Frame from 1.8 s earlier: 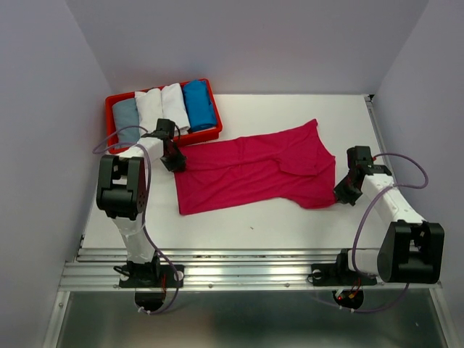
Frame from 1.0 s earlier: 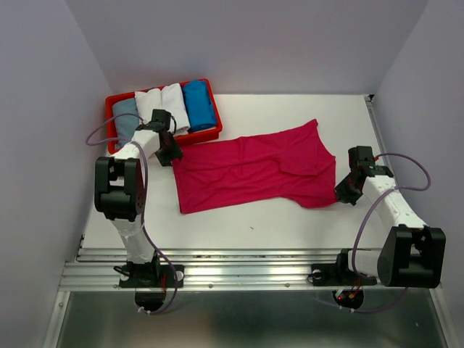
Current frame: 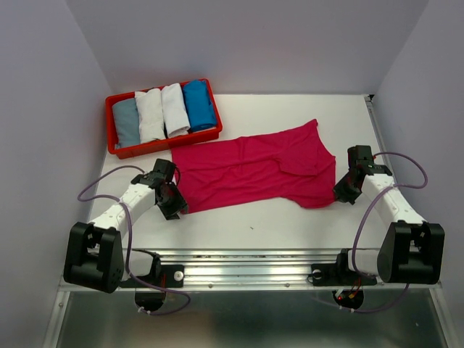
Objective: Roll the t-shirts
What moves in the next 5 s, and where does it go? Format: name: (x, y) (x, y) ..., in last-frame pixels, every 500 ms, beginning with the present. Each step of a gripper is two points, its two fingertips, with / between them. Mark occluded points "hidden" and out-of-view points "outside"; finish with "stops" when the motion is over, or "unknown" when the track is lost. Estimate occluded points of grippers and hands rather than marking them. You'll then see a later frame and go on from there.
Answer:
robot's left gripper: (179, 217)/(186, 212) (181, 215)/(188, 210) (183, 211)/(183, 211) (183, 213)/(183, 213) (183, 213)/(183, 213) (184, 200)/(184, 200) (180, 197)/(180, 197) (177, 195)/(177, 195) (167, 188)/(181, 177) (165, 183)/(179, 173) (165, 183)/(179, 173)
robot's right gripper: (337, 199)/(337, 199) (337, 199)/(337, 199) (337, 199)/(337, 199) (342, 198)/(342, 198) (349, 189)/(349, 189) (343, 165)/(343, 165) (333, 148)/(333, 148) (321, 138)/(321, 138) (307, 144)/(316, 149) (294, 155)/(300, 159) (296, 155)/(307, 162)

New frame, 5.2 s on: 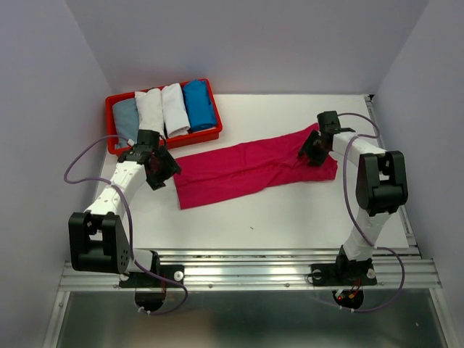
robot's left gripper: (165, 184)/(179, 174) (165, 185)/(179, 174) (165, 185)/(179, 175) (165, 187)/(179, 176) (165, 186)/(179, 177) (166, 186)/(180, 177) (167, 187)/(181, 179) (176, 181)/(189, 175) (175, 186)/(189, 181) (202, 209)/(218, 209) (202, 186)/(217, 184)
robot's right gripper: (298, 157)/(307, 164) (298, 158)/(304, 162) (299, 154)/(299, 154) (282, 142)/(283, 143) (283, 135)/(291, 140) (283, 147)/(283, 147) (284, 146)/(284, 146) (316, 167)/(316, 167) (319, 161)/(319, 161) (308, 120)/(309, 120) (292, 142)/(294, 143)

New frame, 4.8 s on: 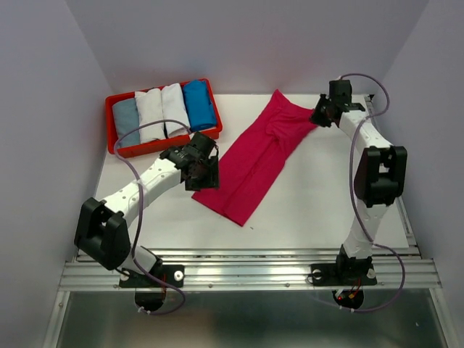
magenta t-shirt: (260, 156) (264, 160) (268, 164) (279, 168) (282, 170) (277, 168) (272, 167) (271, 167) (271, 167) (267, 167) (264, 168)
robot's left gripper: (201, 190)/(217, 188) (194, 180)/(210, 177) (186, 173)/(201, 170) (188, 174)/(203, 171) (187, 175)/(202, 173) (187, 177)/(202, 174) (187, 178)/(203, 175) (199, 188)/(215, 186) (204, 192)/(219, 189) (205, 193)/(221, 190) (217, 210)/(235, 208)
robot's right gripper: (307, 121)/(309, 122) (254, 177)/(256, 178) (273, 191)/(275, 192) (301, 165)/(304, 166) (291, 128)/(293, 130) (279, 126)/(281, 127) (261, 123)/(264, 125) (283, 119)/(291, 123) (300, 197)/(306, 200) (283, 209)/(289, 211) (286, 219)/(294, 223)

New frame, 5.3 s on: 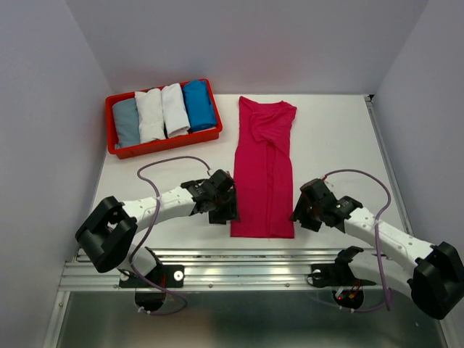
magenta t-shirt: (264, 168) (264, 168) (264, 168) (264, 168) (264, 168) (264, 168) (264, 168) (265, 167) (264, 161) (264, 158) (264, 157)
robot's left gripper: (226, 222)/(239, 220) (225, 230)/(234, 227) (228, 230)/(234, 229) (232, 233)/(234, 232) (233, 234)/(233, 234) (225, 234)/(236, 231) (234, 235)/(234, 235) (237, 227)/(237, 227) (234, 212)/(234, 212) (238, 204)/(238, 204) (237, 199)/(237, 199)
robot's right gripper: (290, 219)/(301, 225) (289, 230)/(295, 234) (289, 231)/(293, 233) (291, 234)/(293, 235) (292, 235)/(292, 235) (291, 234)/(293, 236) (292, 235)/(293, 235) (292, 224)/(292, 224) (292, 208)/(292, 208) (293, 204)/(293, 204) (292, 200)/(293, 200)

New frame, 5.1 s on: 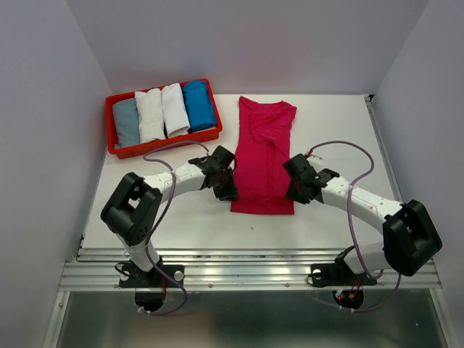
robot's left gripper: (235, 199)/(239, 198) (231, 183)/(231, 183) (246, 198)/(246, 198) (242, 200)/(242, 200) (240, 199)/(240, 199) (231, 193)/(231, 193) (221, 211)/(233, 208) (230, 212)/(237, 209) (234, 212)/(234, 212) (230, 212)/(230, 212) (229, 210)/(238, 207)
robot's right gripper: (289, 195)/(295, 197) (289, 189)/(289, 189) (278, 198)/(278, 198) (285, 195)/(285, 195) (290, 200)/(290, 200) (297, 192)/(297, 192) (291, 210)/(302, 215) (290, 209)/(295, 213) (292, 210)/(292, 210) stops

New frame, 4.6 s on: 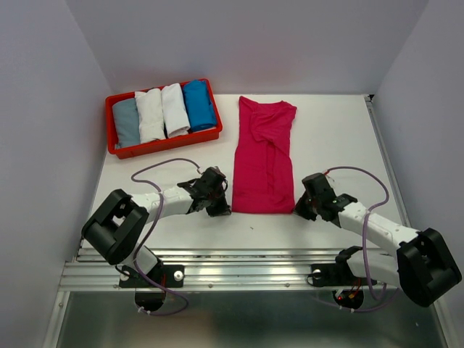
robot's left gripper: (230, 212)/(230, 212) (230, 210)/(238, 207) (235, 208)/(235, 208) (233, 208)/(233, 208) (231, 207)/(231, 207) (231, 202)/(231, 202) (231, 197)/(231, 197) (221, 220)/(232, 214) (229, 198)/(229, 198) (233, 197)/(233, 197) (230, 200)/(230, 200)
robot's right gripper: (293, 210)/(293, 210) (293, 211)/(293, 211) (293, 210)/(293, 210) (290, 210)/(290, 210) (292, 205)/(292, 205) (292, 200)/(292, 200) (290, 198)/(290, 198) (287, 207)/(293, 210) (290, 198)/(293, 200) (287, 201)/(287, 201) (287, 203)/(287, 203)

